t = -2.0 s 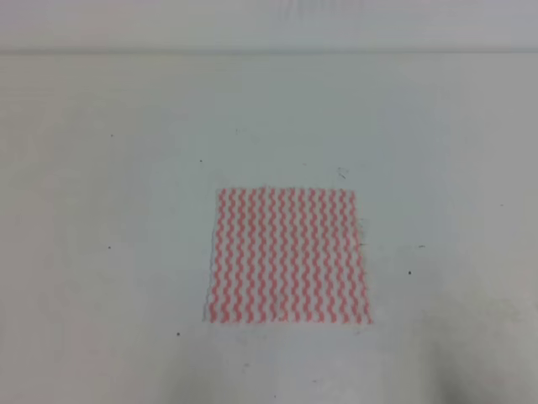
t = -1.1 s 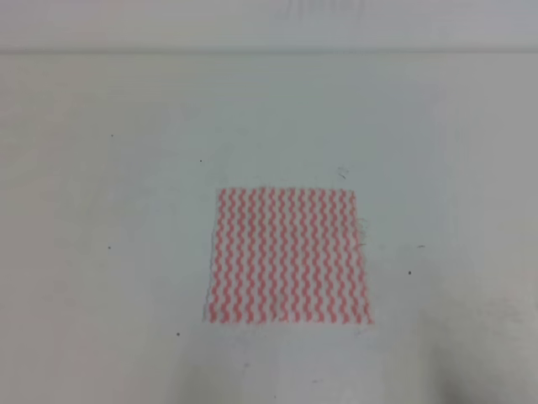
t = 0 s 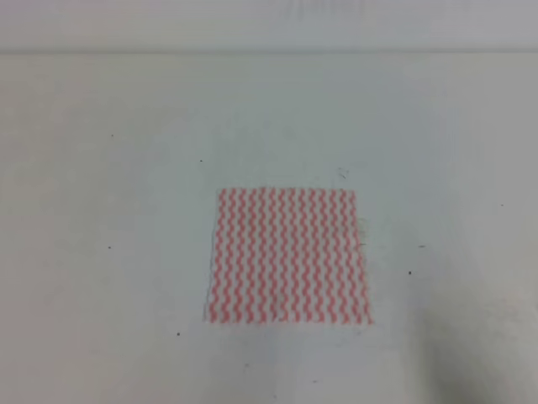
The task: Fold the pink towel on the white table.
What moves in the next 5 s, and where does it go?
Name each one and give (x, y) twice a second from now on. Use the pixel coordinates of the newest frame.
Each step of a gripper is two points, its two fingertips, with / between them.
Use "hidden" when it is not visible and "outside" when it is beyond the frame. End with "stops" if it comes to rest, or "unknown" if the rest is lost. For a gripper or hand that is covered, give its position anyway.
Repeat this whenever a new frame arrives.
robot's left gripper: outside outside (49, 247)/(49, 247) (106, 239)/(106, 239) (155, 255)/(155, 255) (154, 254)/(155, 254) (156, 258)/(156, 258) stops
robot's right gripper: outside outside (529, 302)/(529, 302) (494, 301)/(495, 301) (373, 292)/(373, 292) (337, 287)/(351, 286) (350, 262)/(405, 272) (353, 292)/(408, 306) (343, 305)/(392, 320) (344, 307)/(382, 319) (344, 310)/(382, 322)

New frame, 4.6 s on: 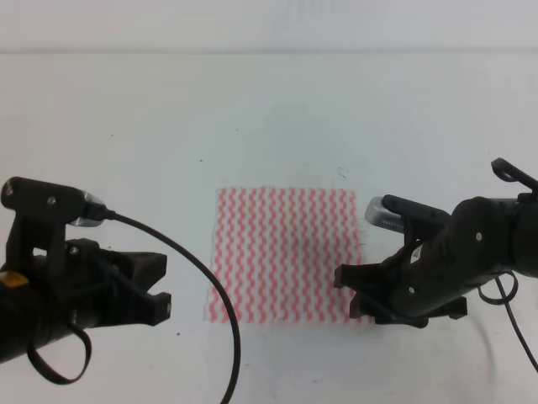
pink wavy-striped towel: (288, 256) (288, 256) (288, 256) (288, 256) (288, 256) (288, 256) (283, 249) (282, 245) stops
robot's left gripper: (158, 261)/(158, 261) (158, 261)/(158, 261) (158, 261)/(158, 261) (157, 261)/(158, 261) (158, 262)/(158, 262) (160, 267)/(160, 267) (182, 277)/(182, 277) (209, 286)/(224, 325) (218, 285)/(232, 352) (216, 284)/(227, 348) (215, 294)/(222, 341)
robot's right gripper: (344, 307)/(382, 319) (344, 312)/(382, 323) (344, 318)/(381, 328) (347, 316)/(376, 325) (359, 327)/(368, 330) (361, 307)/(361, 307) (355, 262)/(355, 262) (354, 242)/(354, 242) stops

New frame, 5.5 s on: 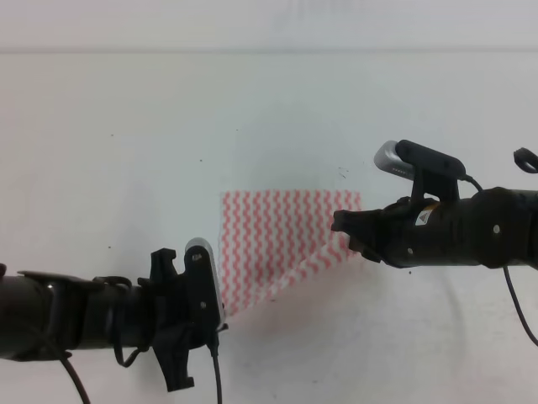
robot's left gripper: (218, 307)/(222, 329) (222, 311)/(222, 311) (228, 282)/(228, 282) (225, 276)/(225, 276) (225, 247)/(225, 247) (235, 263)/(243, 275) (229, 278)/(250, 328) (223, 288)/(243, 339) (216, 307)/(233, 355) (219, 323)/(222, 330) (230, 291)/(230, 291)
robot's right gripper: (354, 240)/(355, 240) (354, 243)/(354, 243) (355, 242)/(355, 242) (355, 238)/(355, 238) (355, 233)/(355, 233) (354, 240)/(354, 240) (354, 239)/(354, 239) (354, 242)/(354, 242) (354, 242)/(354, 242) (355, 241)/(355, 241) (333, 174)/(334, 174)

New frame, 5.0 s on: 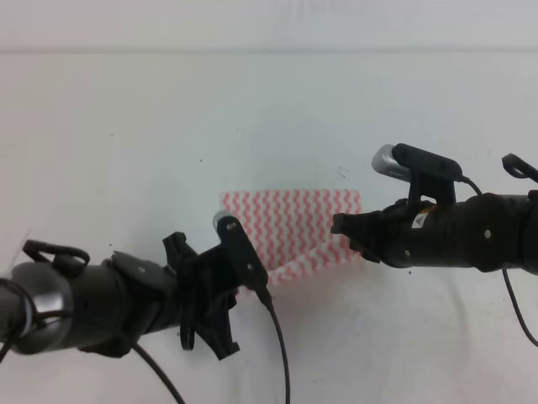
pink wavy-striped towel: (286, 237) (291, 231) (292, 229) (293, 227) (295, 225) (297, 223) stops
robot's left gripper: (230, 291)/(230, 291) (235, 252)/(235, 252) (234, 242)/(234, 242) (231, 231)/(231, 231) (233, 228)/(233, 228) (234, 224)/(234, 224) (234, 217)/(234, 217) (233, 217)/(234, 217) (231, 215)/(231, 215) (231, 214)/(231, 214) (230, 208)/(230, 208)
robot's right gripper: (333, 174)/(334, 174) (354, 236)/(354, 236) (354, 225)/(355, 225) (350, 219)/(350, 219) (344, 216)/(344, 216) (356, 207)/(356, 207) (354, 207)/(354, 207) (352, 206)/(353, 207) stops

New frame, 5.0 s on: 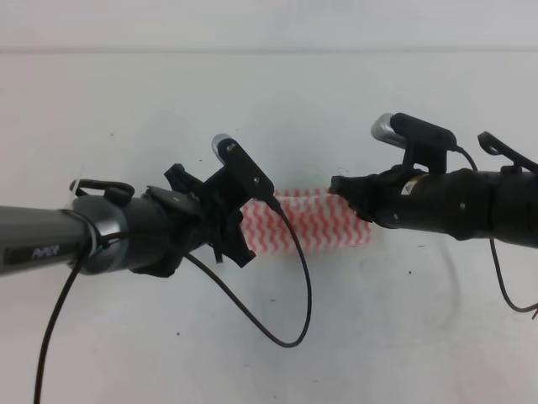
robot's left gripper: (230, 208)/(230, 208) (227, 208)/(227, 209) (231, 208)/(231, 208) (231, 211)/(231, 211) (231, 211)/(231, 211) (227, 206)/(236, 216) (207, 170)/(234, 200) (192, 128)/(223, 151) (224, 189)/(229, 193) (244, 216)/(244, 217) (247, 200)/(247, 200)

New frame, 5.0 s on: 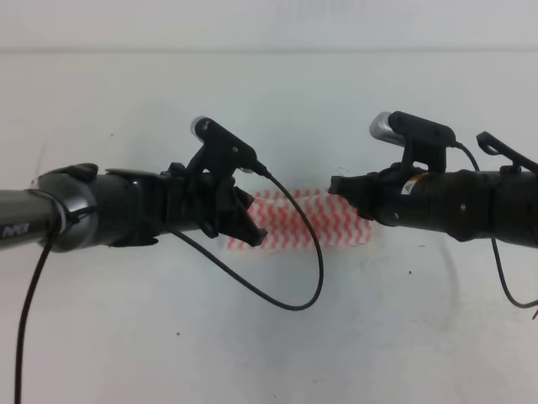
robot's left gripper: (247, 200)/(247, 200) (255, 220)/(255, 220) (270, 220)/(271, 220) (282, 221)/(282, 221) (294, 209)/(294, 209) (302, 221)/(302, 221) (303, 227)/(303, 228) (300, 218)/(300, 218) (301, 208)/(302, 208) (305, 206)/(306, 206) (309, 215)/(309, 216)

